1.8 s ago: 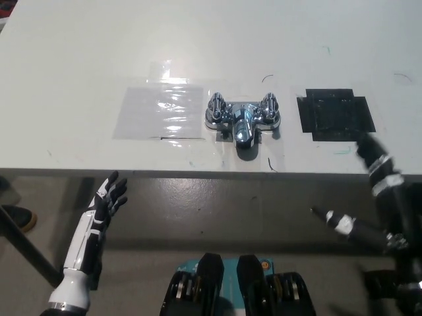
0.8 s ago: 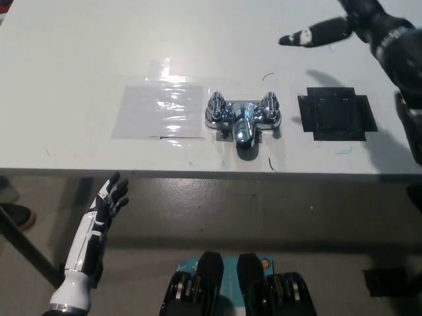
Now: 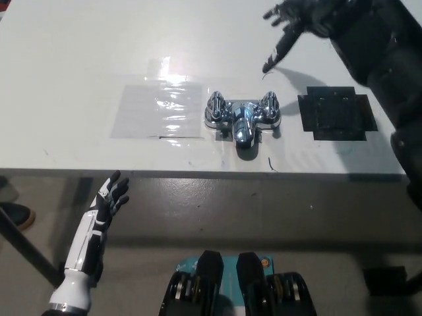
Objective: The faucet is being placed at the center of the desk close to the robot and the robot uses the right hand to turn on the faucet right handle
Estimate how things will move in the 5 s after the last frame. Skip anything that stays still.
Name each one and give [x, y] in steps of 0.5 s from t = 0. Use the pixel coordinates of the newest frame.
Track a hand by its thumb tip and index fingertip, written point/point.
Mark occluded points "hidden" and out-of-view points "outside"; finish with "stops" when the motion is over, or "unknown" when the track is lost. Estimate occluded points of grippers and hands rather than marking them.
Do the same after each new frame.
left hand: [99, 193]/[118, 172] [98, 191]/[118, 169] [98, 190]/[118, 168] [98, 189]/[117, 167] [98, 188]/[117, 167] [98, 188]/[117, 166] [97, 186]/[117, 164] [96, 183]/[117, 161] [96, 181]/[117, 158] [96, 179]/[117, 156] [96, 178]/[117, 155]
right hand: [264, 72]/[264, 18] [244, 67]/[238, 10] [253, 83]/[247, 29] [261, 98]/[255, 46] [264, 105]/[261, 54] [265, 105]/[264, 57] [265, 106]/[265, 60] [264, 112]/[265, 67] [262, 111]/[274, 74] [266, 106]/[276, 71] [269, 104]/[278, 71]

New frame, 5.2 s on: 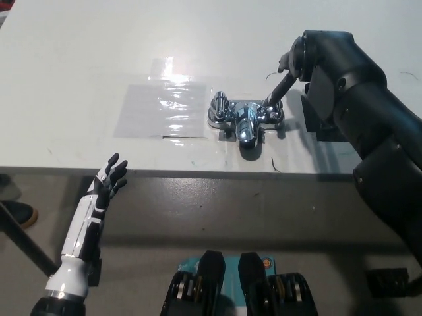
chrome faucet lever handle: [275, 103] [278, 105] [286, 100] [286, 95] stops
left hand: [96, 177]/[117, 154] [96, 183]/[117, 159] [96, 183]/[117, 159] [96, 182]/[117, 159] [96, 182]/[117, 159] [97, 184]/[117, 162] [98, 186]/[119, 164] [100, 182]/[120, 160] [101, 174]/[122, 153] [101, 167]/[122, 146] [96, 161]/[117, 138]
right hand: [270, 105]/[278, 72] [272, 107]/[284, 74] [286, 109]/[301, 72] [297, 103]/[314, 65] [309, 99]/[321, 54] [307, 91]/[310, 57] [321, 103]/[318, 66] [344, 113]/[337, 57] outside outside [349, 215]/[380, 139]

